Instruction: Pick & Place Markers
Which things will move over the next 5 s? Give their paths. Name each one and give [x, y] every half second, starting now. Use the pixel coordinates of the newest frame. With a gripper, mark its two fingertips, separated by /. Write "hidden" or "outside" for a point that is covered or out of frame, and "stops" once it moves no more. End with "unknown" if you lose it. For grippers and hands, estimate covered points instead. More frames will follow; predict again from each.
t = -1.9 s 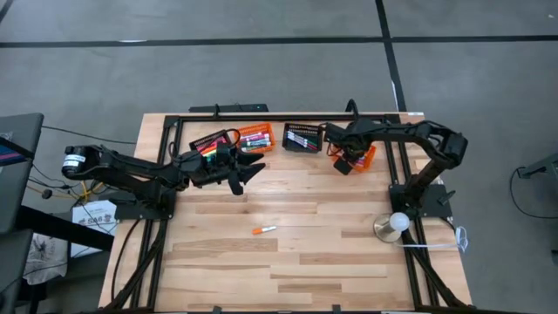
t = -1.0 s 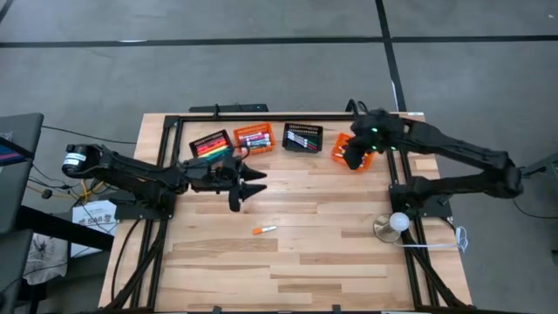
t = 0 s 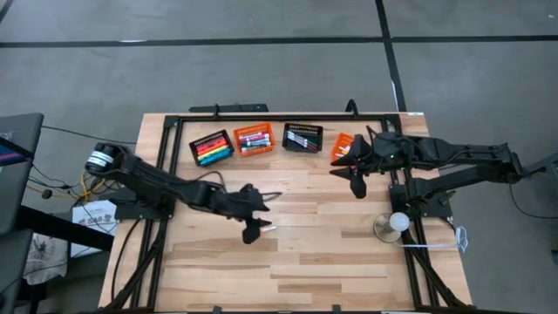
white marker with orange cap: [264, 230] hidden hidden hidden hidden [290, 186] [300, 171] [308, 159] stops
robot's left gripper: [270, 210]/[272, 222] [259, 225]/[260, 237] [265, 227]/[266, 239] [261, 226]/[262, 234] [266, 223]/[267, 226] [288, 189]/[290, 192] [305, 162]/[307, 165] [309, 159]/[310, 162] stops
robot's right gripper: [331, 171]/[331, 165] [334, 169]/[335, 163] [335, 170]/[336, 164] [335, 170]/[336, 164] [336, 170]/[336, 164] [350, 167]/[352, 161] [332, 169]/[333, 163] [314, 156]/[316, 146] [311, 155]/[313, 145] [311, 154]/[313, 144] [302, 154]/[303, 146]

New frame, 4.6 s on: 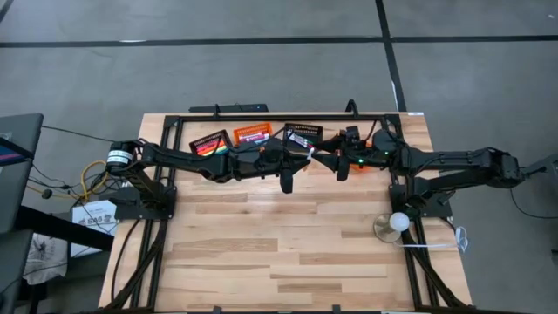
white marker with orange cap: [308, 159] [308, 158] [308, 158] hidden hidden hidden [337, 140] [347, 156] stops
robot's left gripper: [309, 158]/[310, 161] [309, 159]/[310, 162] [309, 158]/[310, 160] [309, 156]/[310, 159] [307, 154]/[310, 163] [285, 159]/[289, 166] [272, 151]/[277, 158] [268, 139]/[273, 146] [268, 139]/[273, 146] [253, 139]/[257, 147] [230, 157]/[231, 165]
robot's right gripper: [311, 153]/[312, 144] [303, 153]/[303, 145] [304, 150]/[305, 146] [305, 148]/[305, 147] [319, 131]/[319, 131] [339, 134]/[339, 133] [347, 139]/[348, 138] [348, 150]/[349, 149] [347, 150]/[351, 145] [342, 136]/[347, 131] [363, 154]/[367, 150]

